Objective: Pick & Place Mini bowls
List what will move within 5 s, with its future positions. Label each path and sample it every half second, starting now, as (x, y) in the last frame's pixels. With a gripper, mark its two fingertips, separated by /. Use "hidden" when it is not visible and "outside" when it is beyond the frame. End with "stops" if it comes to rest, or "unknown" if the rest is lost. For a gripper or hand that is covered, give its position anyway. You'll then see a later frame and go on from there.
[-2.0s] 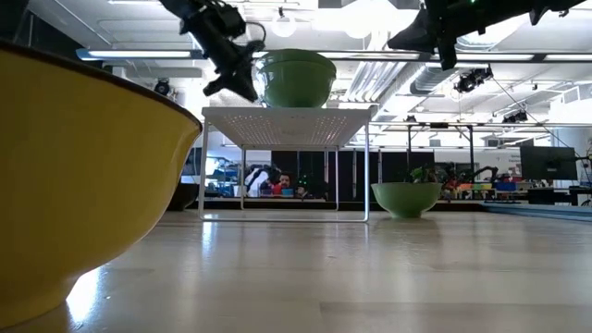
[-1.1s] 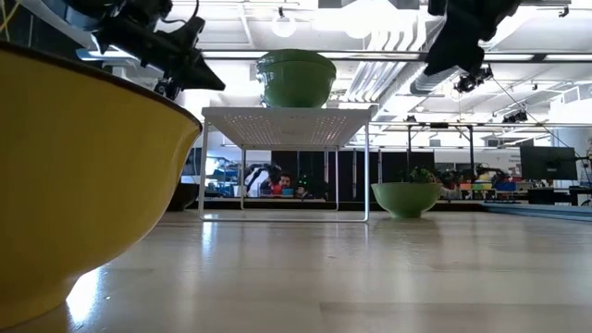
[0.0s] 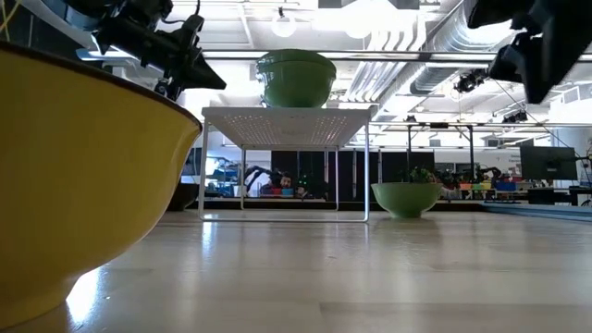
small black bowl: hidden hidden hidden hidden hidden hidden (352, 1) (291, 47) hidden hidden hidden
robot's right gripper: (553, 83)/(538, 100) outside outside outside outside outside (365, 4)/(365, 4) (310, 67)/(311, 68) (315, 95)/(316, 96) (307, 102)/(311, 104) (305, 86)/(314, 93)

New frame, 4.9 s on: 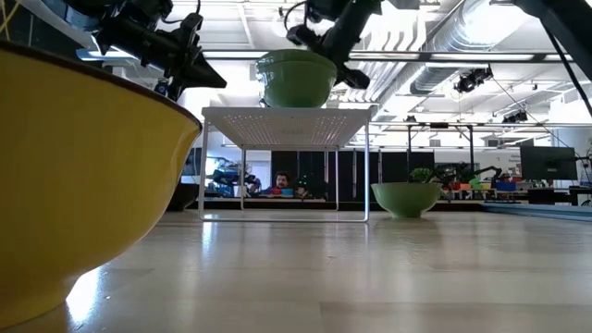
robot's left gripper: (226, 84)/(227, 83) (227, 82)/(227, 81) (227, 81)/(227, 81) (226, 80)/(226, 79) (208, 68)/(208, 68) (74, 56)/(70, 48) outside outside outside outside (137, 26)/(137, 24)
robot's right gripper: (305, 93)/(314, 99) (307, 48)/(312, 54) outside outside outside outside outside outside stops

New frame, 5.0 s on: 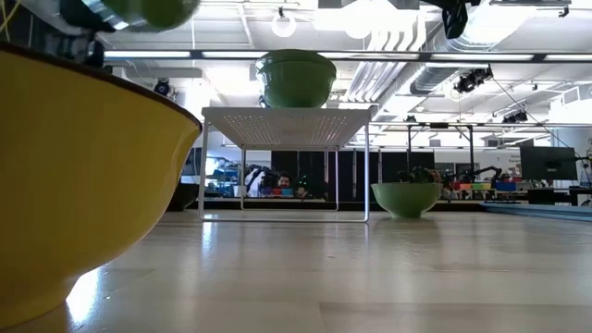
green bowl: (151, 2) (222, 1) (281, 4) (290, 23) (298, 42) (299, 46) (300, 49) (297, 57) stops
robot's left gripper: (137, 26)/(137, 24) (215, 7)/(216, 6) (263, 12)/(264, 11) (257, 35)/(258, 34) (263, 58)/(264, 58) (260, 59)/(262, 59) (261, 67)/(262, 67) stops

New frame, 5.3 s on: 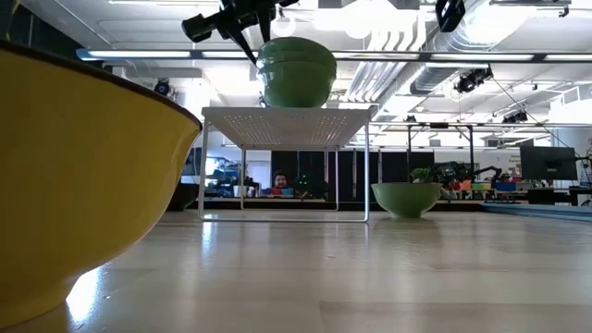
green bowl: (406, 199) (406, 199) (406, 199) (406, 199) (406, 199) (406, 199) (406, 199) (408, 183) (411, 164) (395, 84) (361, 18)
robot's left gripper: (256, 69)/(268, 64) (254, 38)/(262, 33) outside (250, 9)/(250, 9) (215, 43)/(215, 43) (203, 45)/(203, 45) (193, 44)/(193, 44) (193, 46)/(193, 46) (194, 45)/(194, 45) stops
robot's right gripper: outside outside (409, 30)/(409, 30) (400, 107)/(402, 110) (430, 126)/(437, 131) (428, 168)/(418, 162) (417, 152)/(433, 156) (419, 190)/(434, 195) (424, 189)/(426, 190) (440, 85)/(440, 86) (357, 28)/(357, 28)

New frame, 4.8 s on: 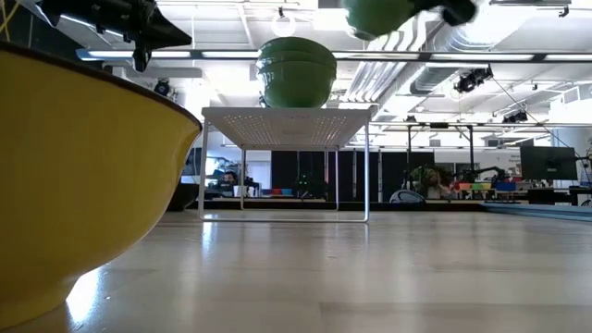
green bowl: (377, 11) (335, 29) (301, 45) (299, 55) (297, 59) stops
robot's left gripper: (192, 40)/(192, 40) (192, 40)/(192, 40) (192, 40)/(192, 40) (192, 40)/(192, 40) (192, 39)/(192, 39) (192, 39)/(192, 39) (192, 39)/(192, 39) (191, 49)/(191, 48) (163, 114)/(163, 114) (149, 158)/(161, 155) (135, 160)/(151, 155)
robot's right gripper: (395, 31)/(396, 32) (325, 47)/(326, 48) (326, 63)/(327, 64) (323, 68)/(324, 69) (321, 67)/(326, 71) (316, 57)/(322, 62) (316, 58)/(322, 64) (317, 26)/(328, 40) (318, 25)/(318, 26) (354, 17)/(354, 17) (367, 11)/(367, 11)

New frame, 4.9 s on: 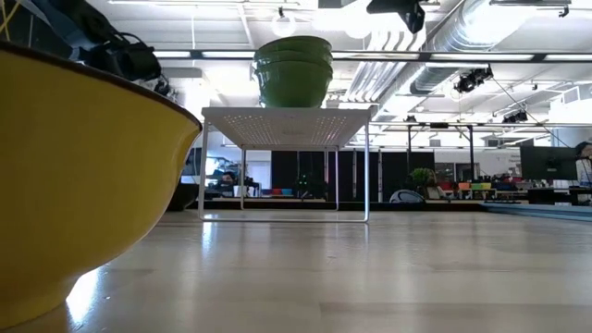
small black bowl: (177, 196) (177, 196) (177, 196) (177, 196) (177, 196) (176, 196) (173, 196) (173, 196) (173, 196) (169, 178) (160, 104)
robot's left gripper: (135, 160)/(151, 155) (135, 170)/(152, 166) (132, 186)/(150, 182) (133, 191)/(151, 187) (139, 190)/(144, 189) (143, 179)/(144, 179) (138, 181)/(140, 181) (134, 183)/(145, 181) (136, 194)/(151, 191) (132, 183)/(134, 183) (132, 104)/(133, 104)

